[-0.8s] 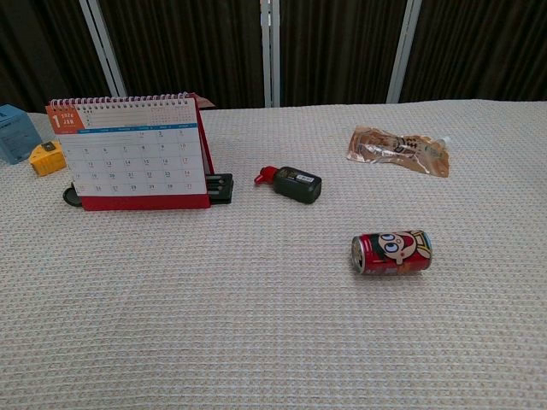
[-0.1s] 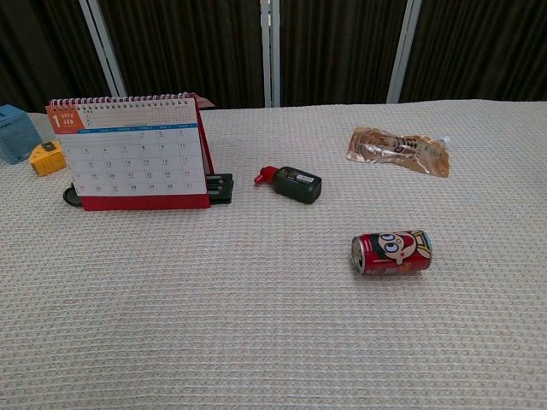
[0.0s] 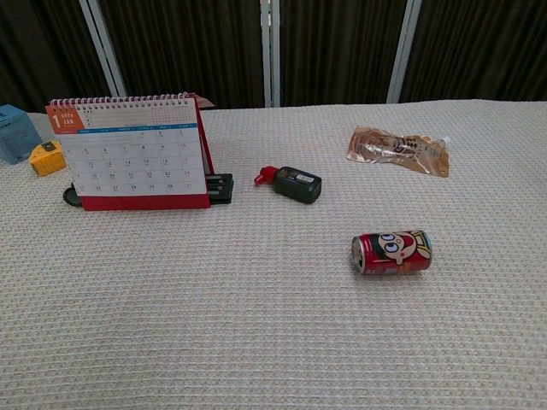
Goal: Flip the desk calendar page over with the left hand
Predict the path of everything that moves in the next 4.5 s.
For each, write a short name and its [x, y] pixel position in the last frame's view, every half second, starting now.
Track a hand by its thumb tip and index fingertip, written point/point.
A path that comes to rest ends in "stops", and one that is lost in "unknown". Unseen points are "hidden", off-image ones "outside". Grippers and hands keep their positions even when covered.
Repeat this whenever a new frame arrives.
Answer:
desk calendar with red base: [132, 153] [132, 153] [132, 153] [132, 153] [132, 153] [140, 150] [140, 145] [139, 139] [139, 141] [139, 148]
left robot hand: outside outside [0, 249]/[30, 178] [25, 253]/[67, 185] [44, 256]/[82, 190] [78, 241]/[114, 176] [103, 202]/[141, 127] [94, 155]/[120, 60] [82, 152]/[110, 63] [75, 163]/[108, 84]

